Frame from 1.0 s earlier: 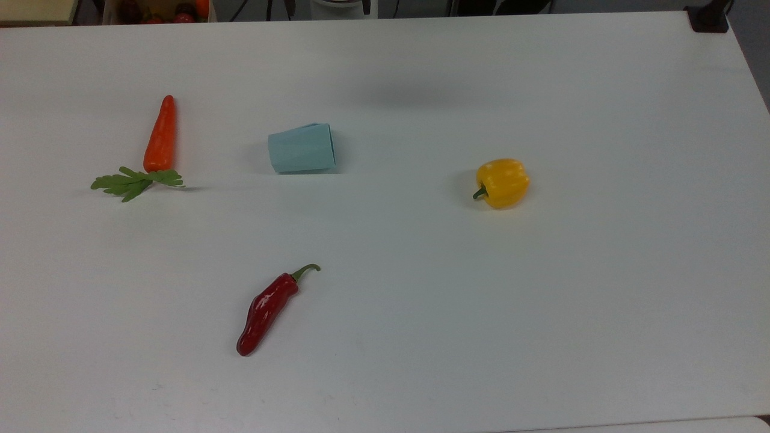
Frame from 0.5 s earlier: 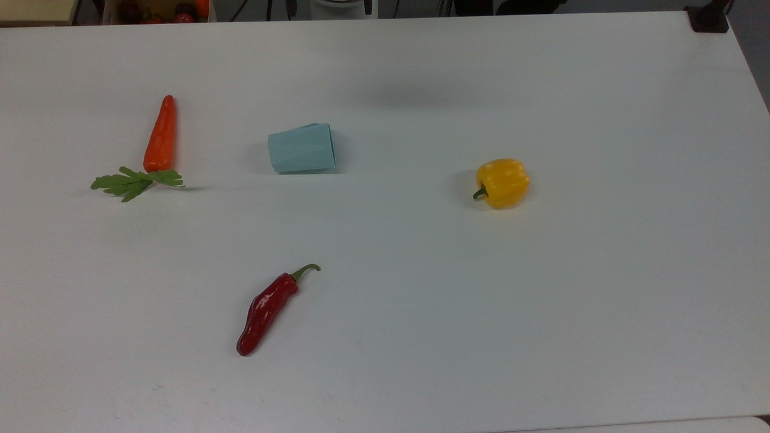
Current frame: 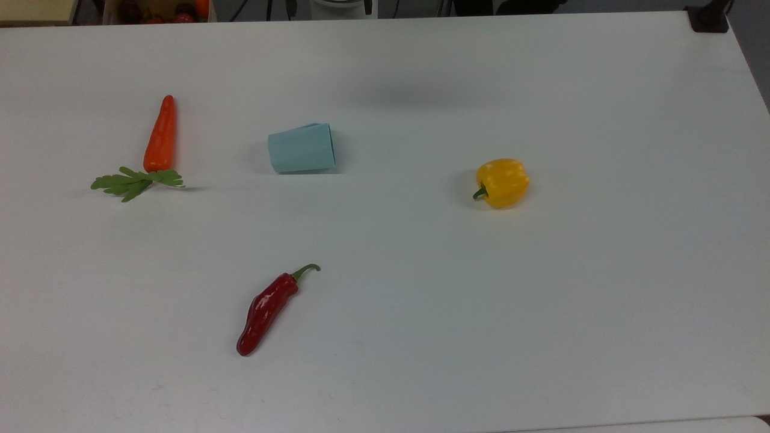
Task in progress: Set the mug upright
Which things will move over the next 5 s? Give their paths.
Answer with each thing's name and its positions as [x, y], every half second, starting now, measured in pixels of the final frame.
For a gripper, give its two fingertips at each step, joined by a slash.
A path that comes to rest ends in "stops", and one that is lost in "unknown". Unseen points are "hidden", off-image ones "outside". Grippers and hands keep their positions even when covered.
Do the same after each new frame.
light blue hexagonal mug: [302, 149] [302, 149] [302, 149] [302, 149] [302, 149] [302, 149] [298, 150] [299, 147] [325, 138] [356, 119] [337, 125]
gripper: [295, 13]/[364, 11] [295, 15]/[363, 12] [318, 32]/[382, 36] [327, 76]/[381, 80] [312, 119]/[358, 126] [297, 143]/[340, 150] [277, 148]/[312, 155] [284, 152]/[295, 154] [301, 141]/[306, 142] [335, 130]/[340, 129] [314, 141]/[319, 139]

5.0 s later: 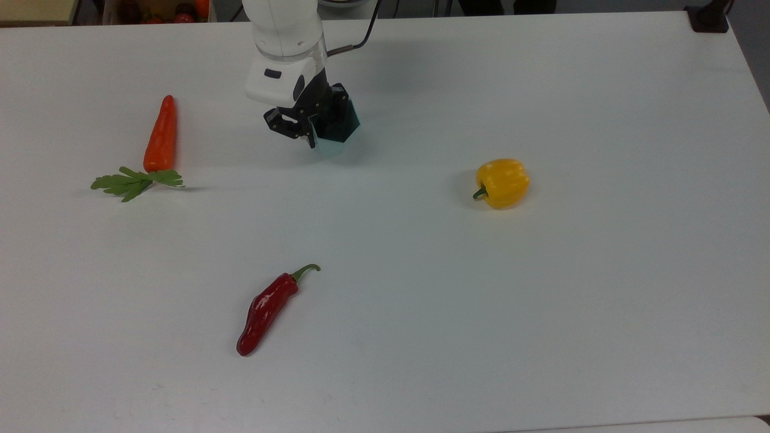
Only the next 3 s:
light blue hexagonal mug: [334, 126] [323, 148] stops
gripper: [313, 143]/[318, 141] [304, 166]/[309, 165] [306, 171]/[311, 170] [291, 173]/[332, 160] [281, 130]/[337, 113] [274, 13]/[340, 3] outside

